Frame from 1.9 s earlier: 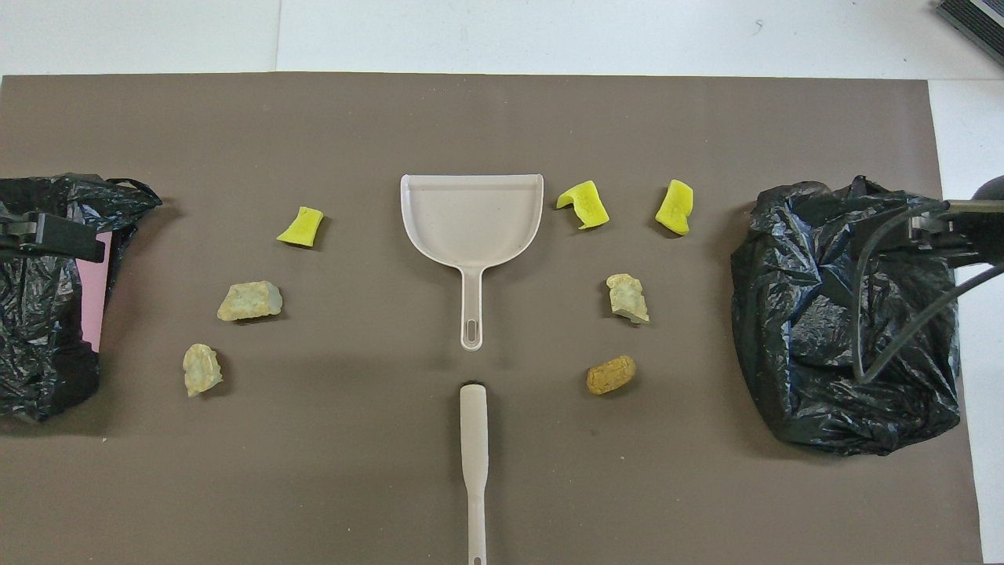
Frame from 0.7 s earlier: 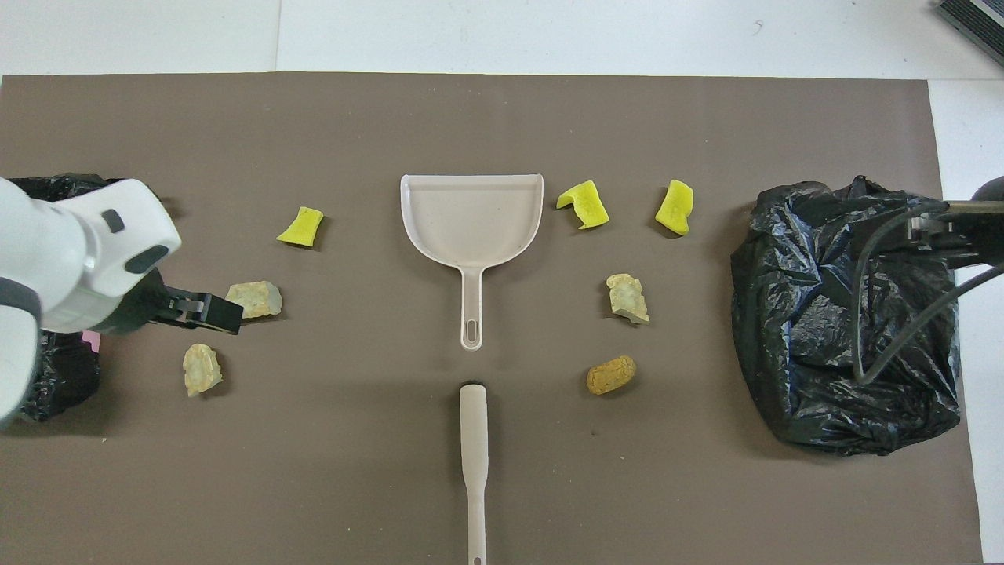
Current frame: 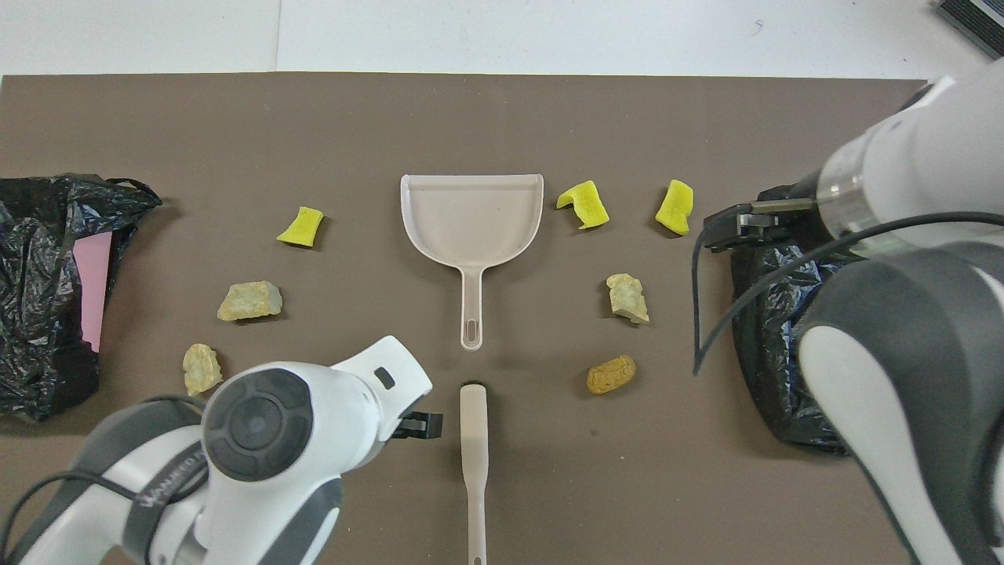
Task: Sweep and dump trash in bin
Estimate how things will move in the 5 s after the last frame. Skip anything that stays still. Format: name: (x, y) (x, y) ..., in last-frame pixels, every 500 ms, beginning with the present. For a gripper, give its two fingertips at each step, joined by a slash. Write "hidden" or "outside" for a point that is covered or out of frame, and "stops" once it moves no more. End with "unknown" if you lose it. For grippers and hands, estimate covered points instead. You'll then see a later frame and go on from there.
beige dustpan: (472, 248) (472, 248) (472, 248) (472, 248) (472, 248) (472, 248) (468, 247) (459, 223) (458, 212) (469, 228) (481, 250)
beige hand brush: (474, 476) (474, 476) (474, 476) (474, 476) (474, 476) (461, 476) (416, 467) (356, 443) (270, 428) (196, 421) (136, 428)
small pale bread piece: (201, 369) (201, 369) (201, 369) (201, 369) (201, 369) (201, 369) (201, 369) (201, 369) hidden hidden (155, 377)
robot's left gripper: (420, 419)/(353, 413) (503, 489)/(443, 481) (505, 512)/(447, 507) (502, 512)/(455, 509) (487, 514)/(468, 512) (474, 517)/(457, 516) (431, 495)/(414, 497) (378, 467)/(361, 471) (301, 448)/(284, 458) (225, 440)/(209, 452) (168, 438)/(151, 451)
robot's right gripper: (798, 241)/(714, 242) (625, 238)/(551, 238) (518, 268)/(453, 273) (505, 281)/(446, 286) (507, 299)/(452, 305) (489, 299)/(460, 301) (482, 300)/(462, 302) (486, 286)/(465, 290) (516, 257)/(500, 271) (545, 244)/(537, 263) (553, 236)/(553, 257)

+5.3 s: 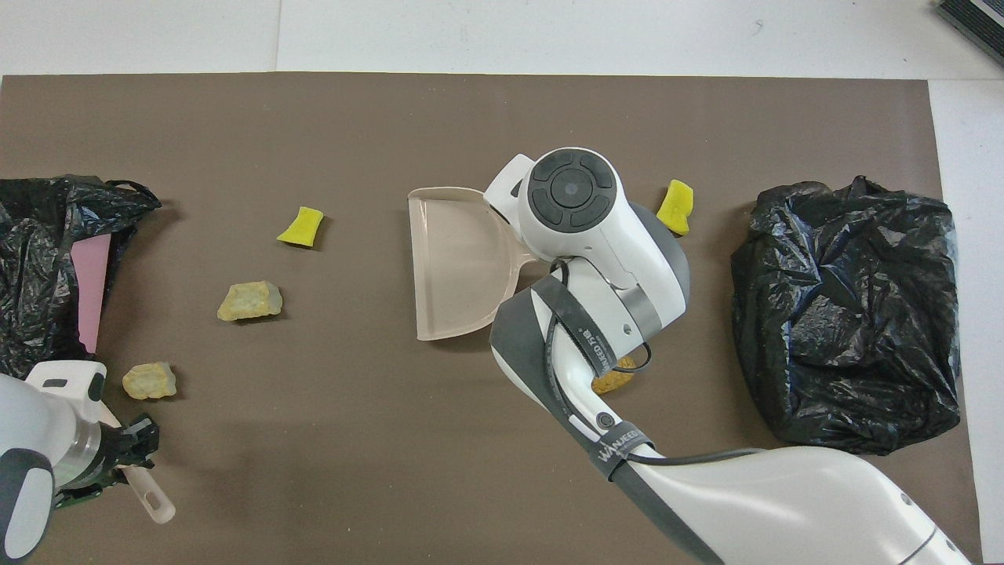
beige hand brush: (107, 450) (164, 418) (208, 364) (240, 317) (289, 296) (361, 317) (400, 322) (340, 275) (305, 251) (348, 289) (381, 321)
yellow and green sponge piece: (301, 226) (301, 226) (301, 226) (319, 215) (342, 207) (359, 210) (364, 213) (364, 213) (369, 216) (403, 231) (432, 256)
large pale bread piece: (249, 300) (249, 300) (263, 287) (295, 263) (344, 246) (403, 245) (463, 248) (458, 252) (450, 255) (457, 258) (475, 262)
small pale bread piece: (149, 380) (171, 372) (228, 325) (265, 285) (317, 266) (395, 282) (444, 291) (445, 294) stops
robot's left gripper: (142, 462)/(125, 476) (191, 436)/(175, 447) (235, 390)/(219, 397) (254, 329)/(238, 332) (292, 324)/(276, 324) (374, 349)/(359, 347) (407, 356)/(391, 354) (330, 310)/(314, 309) (301, 276)/(286, 273) (339, 320)/(325, 315) (404, 363)/(390, 360)

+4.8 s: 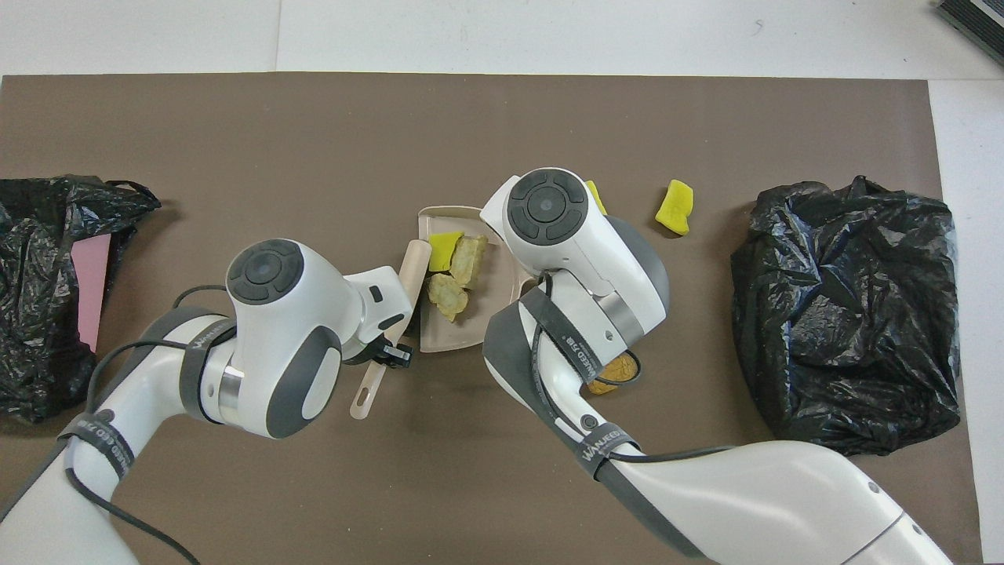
beige dustpan: (491, 276) (497, 273) (514, 261) (507, 280) (505, 284) (505, 284) (513, 279) (534, 264) (607, 245) (743, 259) (864, 297)
beige hand brush: (392, 326) (367, 314) (357, 314) (357, 327) (383, 331) (415, 329) (413, 323) (406, 349) (411, 420) (421, 448) (425, 460)
yellow and green sponge piece: (444, 250) (419, 263) (400, 269) (394, 268) (409, 291) (447, 299) (463, 298) (480, 285) (551, 265) (682, 281) (809, 319)
large pale bread piece: (467, 261) (484, 263) (503, 253) (496, 271) (497, 276) (497, 276) (502, 271) (523, 259) (599, 237) (729, 252) (853, 287)
small pale bread piece: (447, 295) (455, 297) (470, 287) (466, 307) (467, 311) (482, 320) (491, 318) (511, 306) (586, 289) (722, 307) (850, 344)
robot's left gripper: (391, 357)/(377, 353) (381, 350)/(366, 348) (375, 345)/(359, 347) (367, 353)/(352, 356) (395, 358)/(380, 360) (456, 374)/(440, 376) (436, 345)/(421, 349) (419, 367)/(403, 371) (428, 459)/(411, 462) (440, 484)/(420, 488) (438, 414)/(379, 428)
robot's right gripper: (556, 257)/(557, 277) (560, 255)/(561, 275) (584, 239)/(585, 259) (571, 258)/(573, 278) (572, 261)/(574, 281) (572, 261)/(574, 281) (576, 259)/(578, 279) (597, 244)/(599, 264) (683, 219)/(685, 242) (836, 217)/(839, 242) (988, 269)/(994, 294)

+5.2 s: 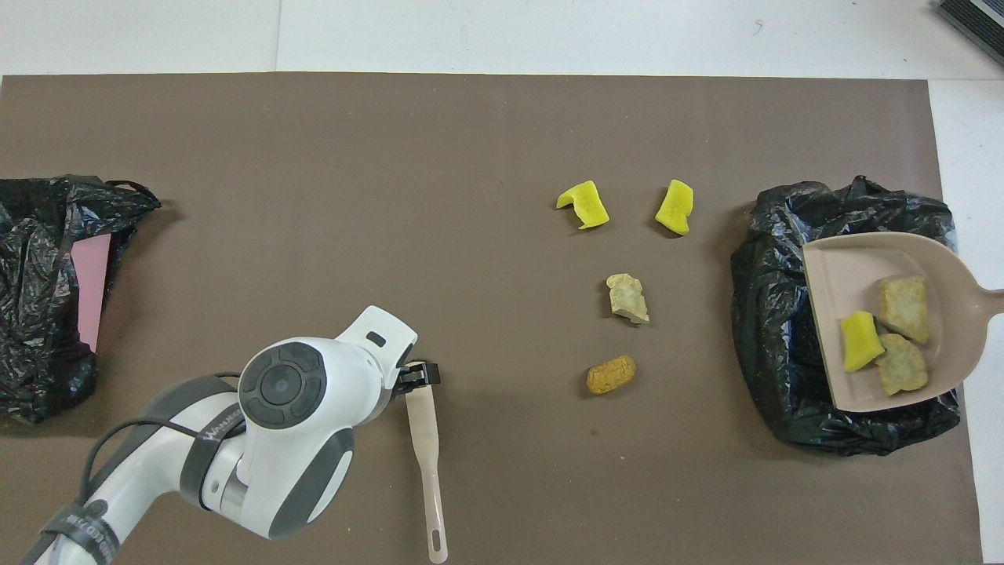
beige dustpan: (910, 319) (922, 337) (926, 337) (937, 337) (946, 335) (951, 331) (945, 303) (872, 244) (730, 189) (607, 138) (534, 141)
yellow and green sponge piece: (860, 341) (869, 359) (828, 372) (828, 381) (828, 384) (827, 385) (827, 385) (827, 385) hidden (827, 385) (827, 385)
large pale bread piece: (902, 308) (902, 326) (862, 328) (820, 348) (820, 347) (820, 347) (820, 347) (820, 347) hidden (820, 347) (820, 347)
small pale bread piece: (900, 364) (896, 384) (897, 383) (911, 385) (892, 385) (855, 386) (855, 386) (855, 386) hidden (855, 386) (855, 386)
robot's left gripper: (422, 377)/(364, 390) (376, 309)/(316, 318) (284, 267)/(219, 272) (192, 240)/(117, 249) (168, 237)/(90, 249) (165, 239)/(84, 249) (155, 245)/(71, 249) stops
robot's right gripper: outside outside outside outside outside outside outside outside (836, 190)/(827, 218) (692, 182)/(674, 201) (574, 203)/(553, 210)

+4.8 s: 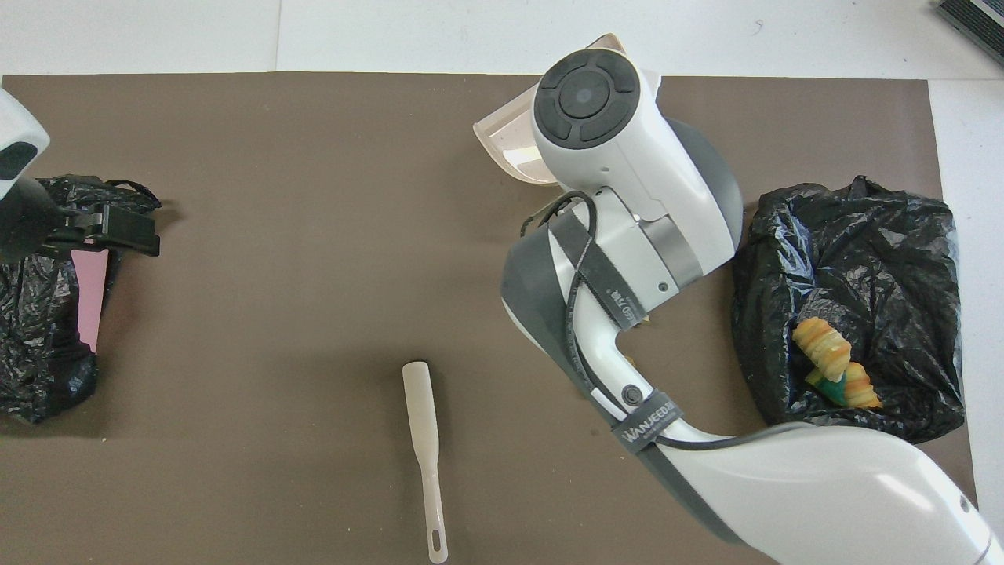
beige dustpan: (563, 126) (500, 160) (441, 188) (428, 212) (420, 225) stops
robot's right gripper: (625, 193)/(605, 206) (519, 217)/(498, 221) (456, 245)/(435, 247) (434, 269)/(414, 271) (429, 279)/(409, 280) (432, 282)/(403, 284) (435, 289)/(386, 290) (446, 378)/(395, 381) (451, 432)/(401, 436) (468, 454)/(419, 459) (471, 473)/(424, 479)

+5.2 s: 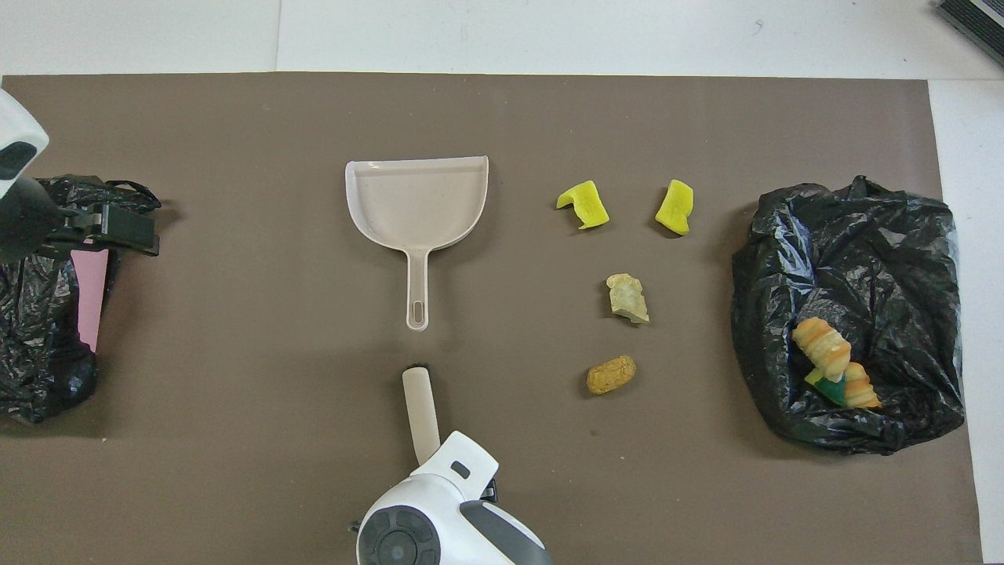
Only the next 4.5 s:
beige hand brush: (428, 465) (433, 463) (433, 463) (433, 463) (432, 462) (475, 434) (552, 396) (637, 370) (647, 401) (621, 397)
robot's left gripper: (149, 244)/(65, 249) (149, 244)/(65, 249) (150, 244)/(65, 249) (180, 239)/(96, 241) (214, 235)/(135, 234) (271, 236)/(197, 235) (398, 245)/(336, 247) (444, 289)/(389, 288) (428, 284)/(403, 284) (410, 277)/(391, 275)
robot's right gripper: (472, 481)/(427, 488) (464, 484)/(419, 490) (451, 491)/(407, 497) (457, 502)/(417, 509) (445, 505)/(429, 508) (481, 478)/(463, 479) (556, 432)/(538, 430) (647, 407)/(629, 404) (652, 451)/(636, 445) (604, 444)/(589, 436)

